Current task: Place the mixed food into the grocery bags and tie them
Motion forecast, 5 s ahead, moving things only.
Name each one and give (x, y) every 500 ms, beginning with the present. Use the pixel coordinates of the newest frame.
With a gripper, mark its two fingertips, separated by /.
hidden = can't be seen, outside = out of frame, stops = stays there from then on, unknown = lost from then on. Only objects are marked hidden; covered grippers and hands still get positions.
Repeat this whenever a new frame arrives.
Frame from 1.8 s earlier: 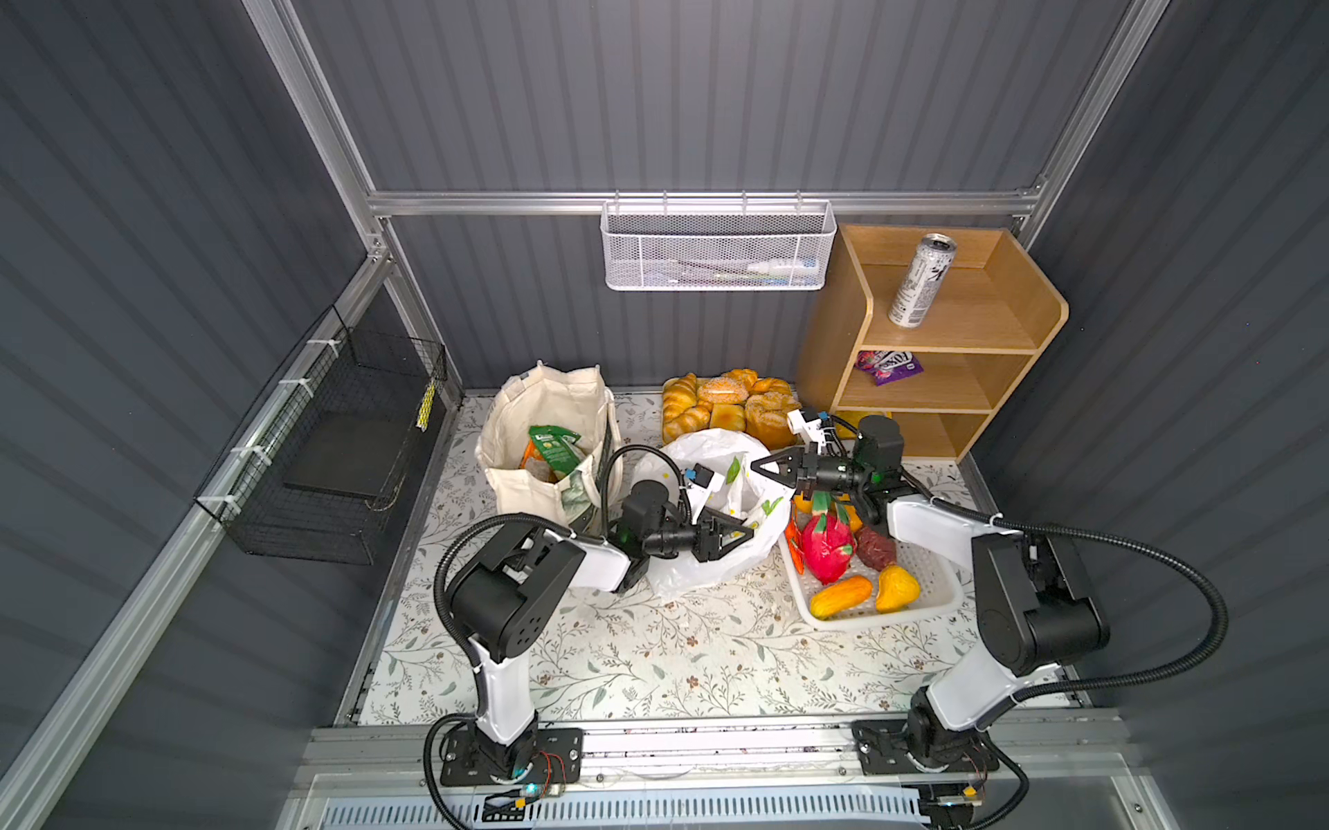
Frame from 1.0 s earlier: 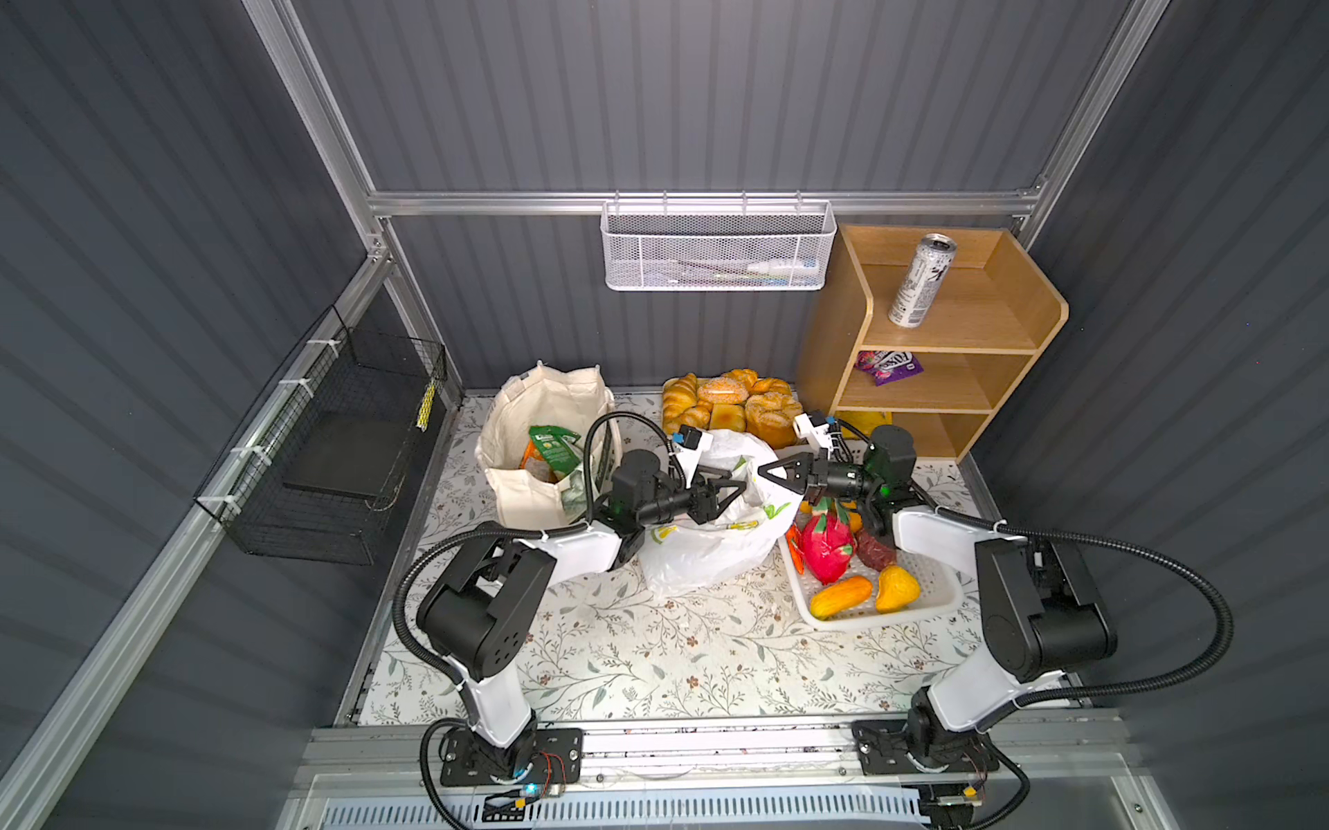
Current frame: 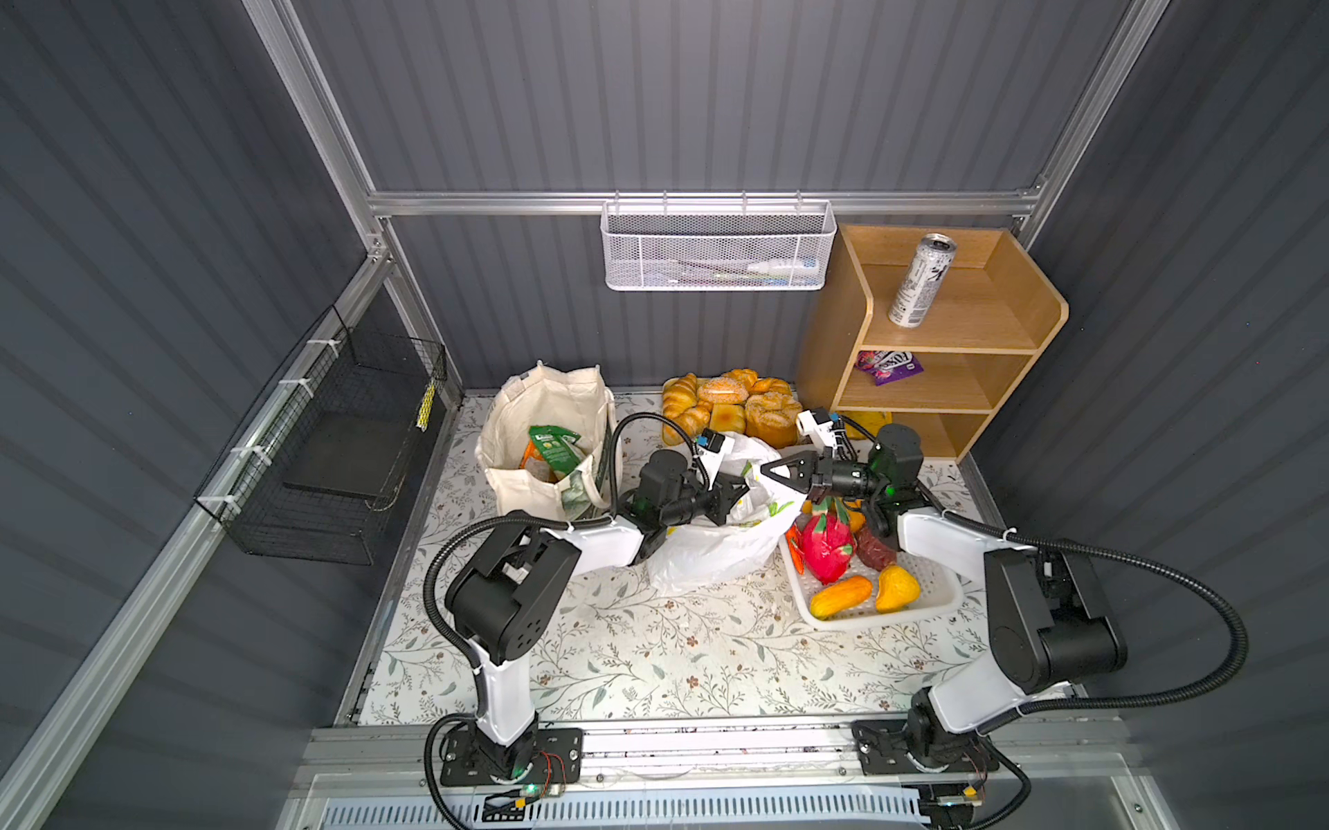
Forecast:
robot's left gripper: (749, 482)/(749, 483) (751, 479)/(751, 479) (730, 491)/(742, 498) (700, 467)/(716, 475) (728, 477)/(734, 480) (739, 477)/(744, 479) stops

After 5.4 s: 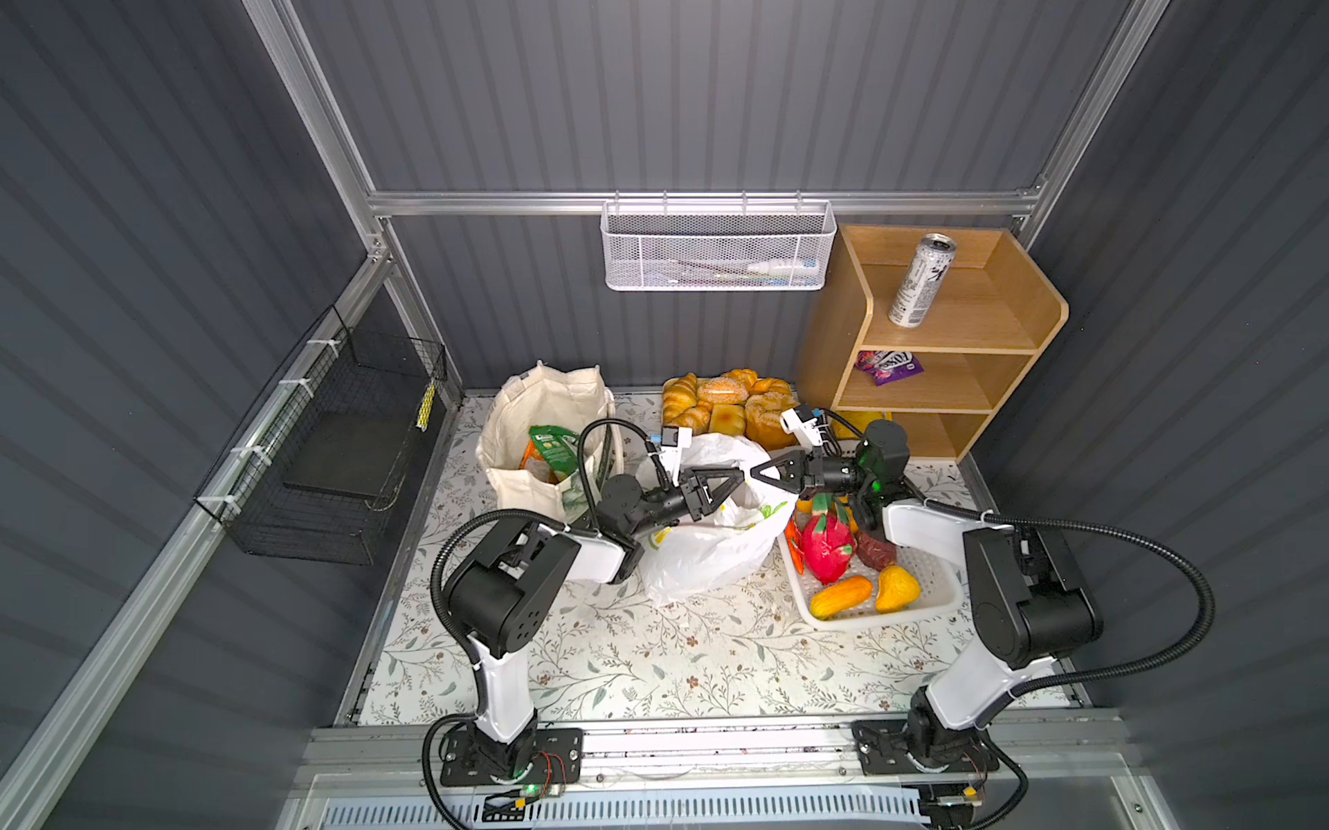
robot's left gripper: (740, 473)/(744, 476) (746, 464)/(749, 467) (749, 464)/(749, 464) (738, 457)/(738, 457) (739, 464)/(739, 464) (738, 466)/(738, 466) (717, 457)/(717, 457) stops
robot's right gripper: (751, 475)/(751, 475) (751, 476)/(751, 476) (757, 470)/(755, 475) (806, 468)/(808, 477) (775, 507)/(781, 518) (771, 512)/(771, 513) (783, 508)/(789, 515) (774, 507)/(782, 516) (760, 497)/(768, 504) (749, 498)/(762, 506) (750, 499)/(769, 499)

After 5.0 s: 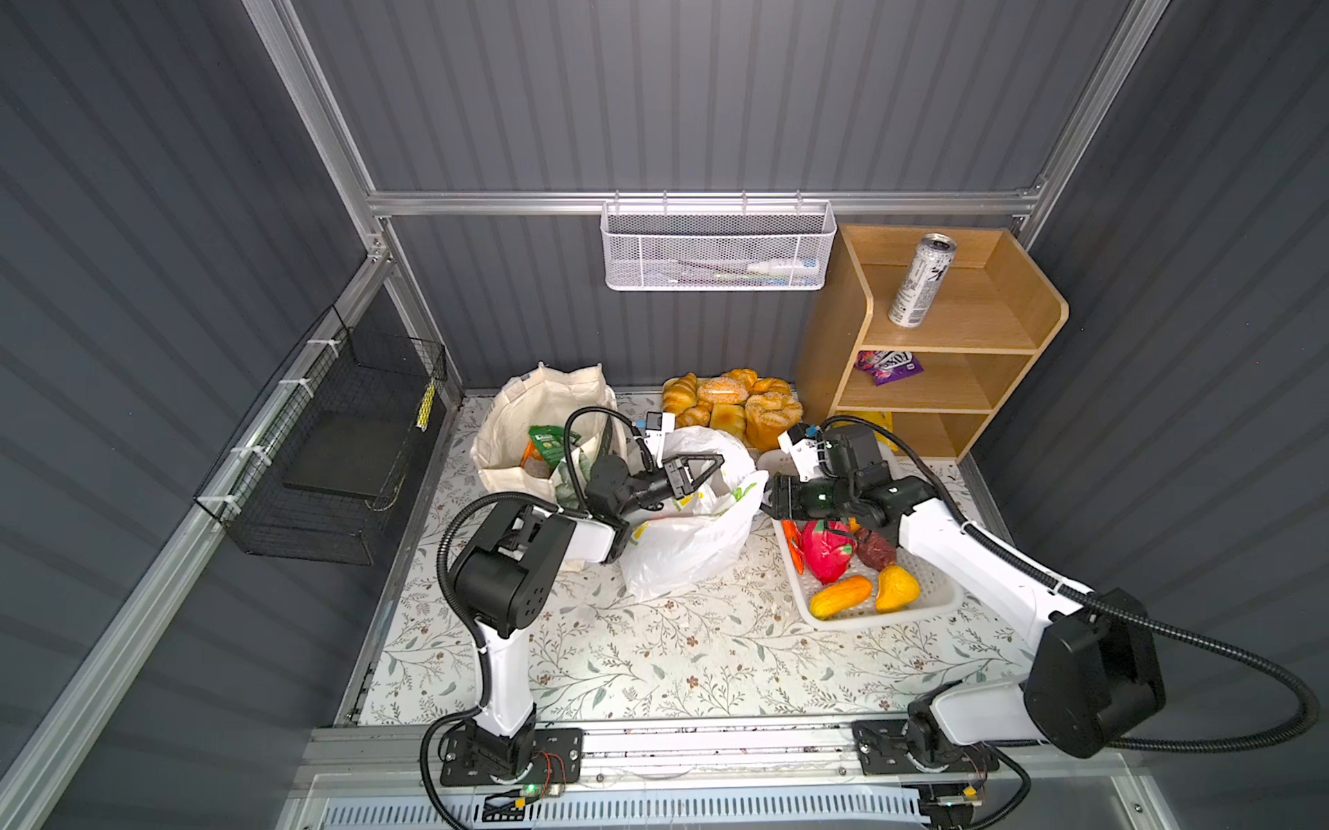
white plastic bag: (689, 513) (691, 513) (700, 515) (710, 518) (719, 516) (725, 510) (716, 510) (713, 507) (715, 503) (718, 496) (722, 490)
robot's left gripper: (721, 458)/(721, 458) (724, 460)/(724, 460) (724, 460)/(724, 460) (724, 467)/(724, 467) (698, 454)/(699, 454) (641, 422)/(644, 422) (682, 473)/(696, 475) (683, 492)/(700, 492) (698, 467)/(711, 465) (718, 468)/(719, 468) (712, 428)/(712, 428)
robot's right gripper: (750, 499)/(769, 500) (755, 505)/(760, 504) (793, 485)/(795, 485) (820, 506)/(821, 507) (824, 504)/(825, 504) (836, 472)/(837, 473) (813, 485)/(814, 486) (810, 488)/(812, 488) (809, 492)/(810, 493) (808, 492)/(809, 493) (827, 478)/(828, 479)

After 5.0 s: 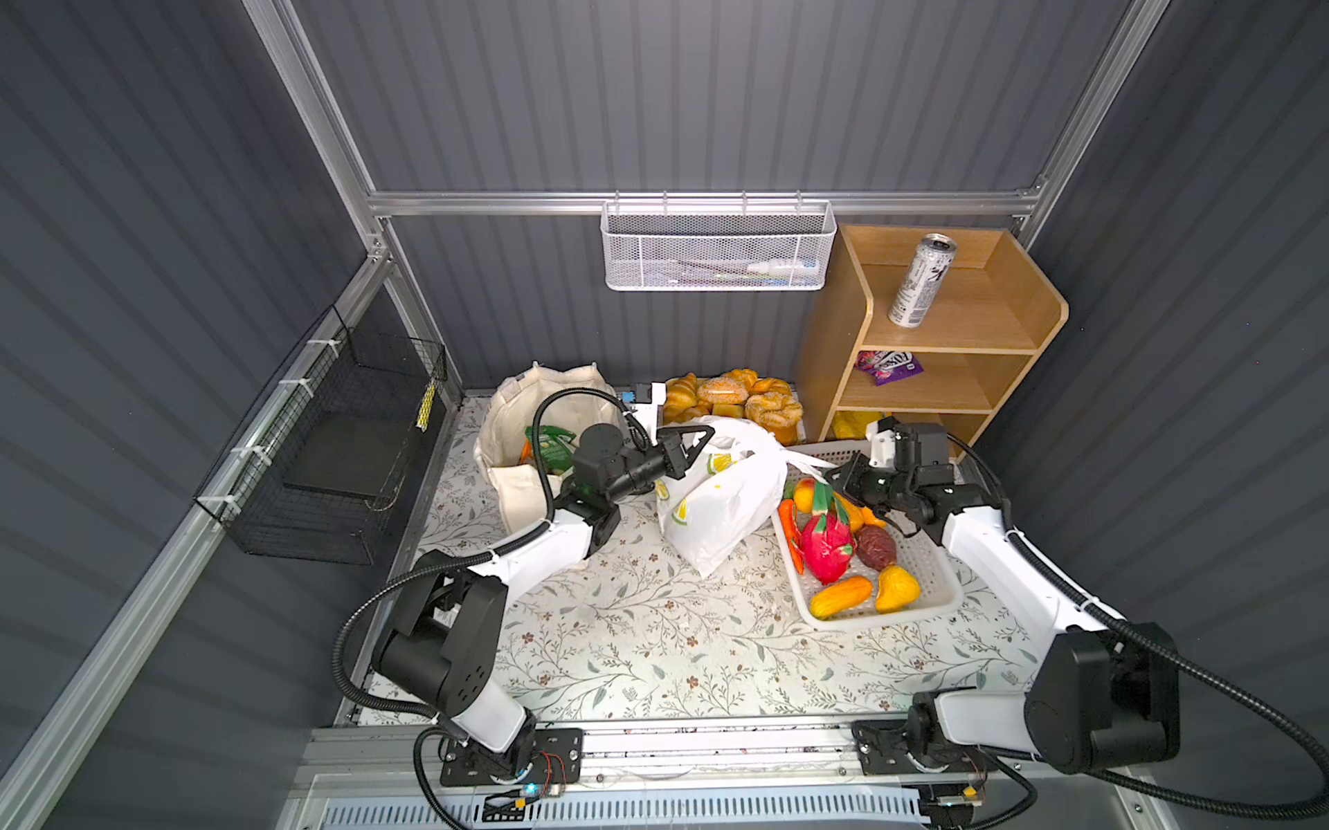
white plastic bag: (723, 490) (718, 512) (720, 525) (708, 506) (683, 513) (677, 519) (676, 521) (683, 508) (703, 466) (639, 371) (599, 361)
robot's left gripper: (710, 427)/(710, 427) (675, 466)/(675, 466) (672, 472)/(672, 472) (670, 433)/(683, 437) (705, 416)/(723, 430) (705, 445)/(736, 482) (700, 452)/(726, 492) (704, 478)/(720, 503) (724, 449)/(725, 449) (649, 309)/(649, 309) (586, 307)/(586, 307)
robot's right gripper: (828, 476)/(829, 477) (838, 493)/(839, 494) (848, 502)/(849, 503) (823, 474)/(824, 475) (798, 480)/(799, 480) (789, 483)/(796, 486) (787, 486)/(795, 489) (783, 491)/(790, 494) (814, 466)/(840, 478) (835, 455)/(861, 474) (823, 460)/(850, 478)

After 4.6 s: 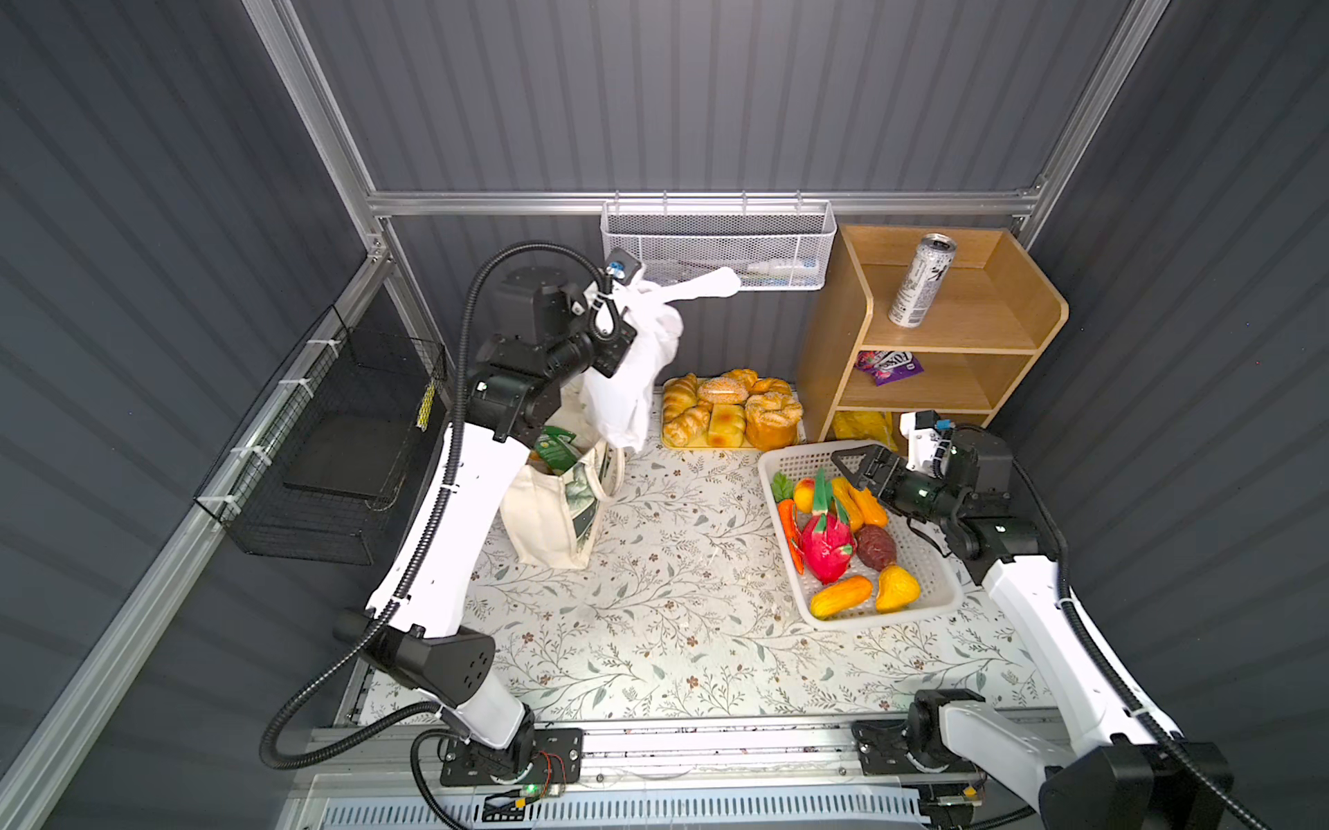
white plastic bag: (629, 357) (594, 361) (579, 391) (566, 420) (561, 439) (564, 432) (561, 438) (556, 435) (530, 441) stops
robot's left gripper: (627, 309)/(628, 309) (584, 310)/(585, 310) (554, 349)/(555, 349) (575, 413)/(576, 413) (580, 464)/(593, 469) (553, 372)/(604, 385) (543, 462)/(589, 464) (530, 385)/(581, 389) (519, 490)/(569, 488) (523, 473)/(573, 472) (525, 469)/(573, 470)
robot's right gripper: (833, 456)/(859, 474) (823, 460)/(850, 478) (822, 462)/(850, 480) (821, 462)/(849, 480) (824, 462)/(853, 480) (822, 465)/(852, 483) (822, 468)/(853, 486) (840, 437)/(878, 455) (892, 485)/(947, 501) (867, 475)/(921, 480) (877, 476)/(929, 484)

